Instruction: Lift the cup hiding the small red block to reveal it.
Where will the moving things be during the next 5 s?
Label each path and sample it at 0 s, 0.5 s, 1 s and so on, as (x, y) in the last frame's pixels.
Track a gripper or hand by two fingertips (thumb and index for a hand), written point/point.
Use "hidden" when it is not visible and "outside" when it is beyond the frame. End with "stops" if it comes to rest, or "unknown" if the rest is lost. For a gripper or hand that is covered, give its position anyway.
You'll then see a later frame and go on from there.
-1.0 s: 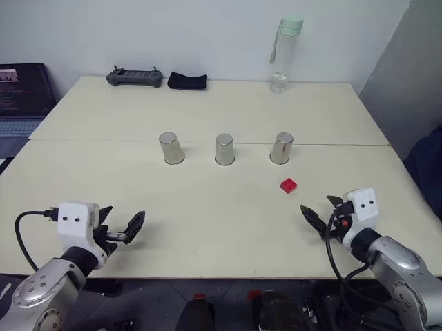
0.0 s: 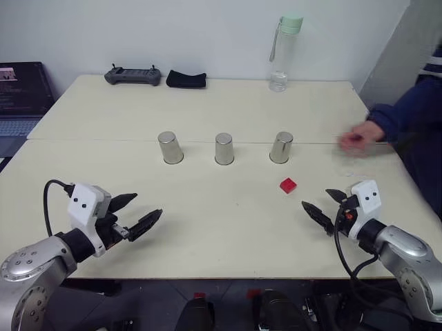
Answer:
steel cup: (281, 148) (281, 148) (281, 148) (281, 148) (281, 148) (287, 156) (289, 160) (281, 148) (281, 148) (281, 148) (260, 148)
steel cup: (224, 149) (224, 149) (224, 149) (224, 149) (224, 149) (224, 149) (224, 149) (224, 149) (224, 149) (297, 164) (297, 164)
human hand: (344, 143)/(339, 140) outside outside outside outside (377, 138)/(347, 136) (298, 163)/(278, 156) (271, 150)/(253, 143) (234, 145)/(210, 137) (312, 160)/(291, 166) (267, 157)/(249, 151)

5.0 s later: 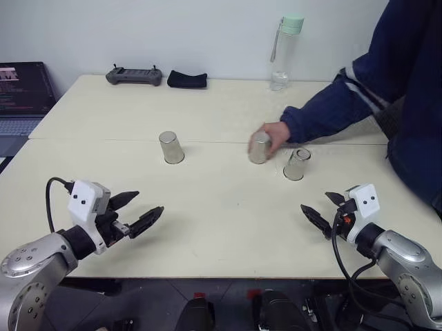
steel cup: (260, 148) (230, 150) (230, 150) (234, 150) (234, 150) (234, 150) (234, 150) (233, 149) (226, 151) (214, 159) (201, 167)
steel cup: (297, 164) (297, 164) (291, 150) (296, 150) stops
left gripper: (139, 192)/(164, 207) (139, 190)/(164, 205) (131, 192)/(157, 203) (137, 174)/(164, 188) (180, 155)/(203, 168) (213, 148)/(233, 161) (222, 142)/(242, 153) (224, 138)/(243, 145) (217, 142)/(235, 147) (205, 150)/(223, 155) (192, 158)/(211, 163)
right gripper: (325, 192)/(300, 204) (325, 192)/(300, 204) (322, 189)/(298, 201) (316, 181)/(292, 196) (311, 178)/(287, 193) (312, 181)/(287, 194) (316, 179)/(290, 192) (319, 181)/(292, 192) (318, 182)/(291, 193) (315, 182)/(288, 194) (311, 183)/(286, 195)
human hand: (267, 157)/(249, 151) (323, 164)/(279, 161) (340, 150)/(306, 133) outside outside outside outside outside outside outside outside

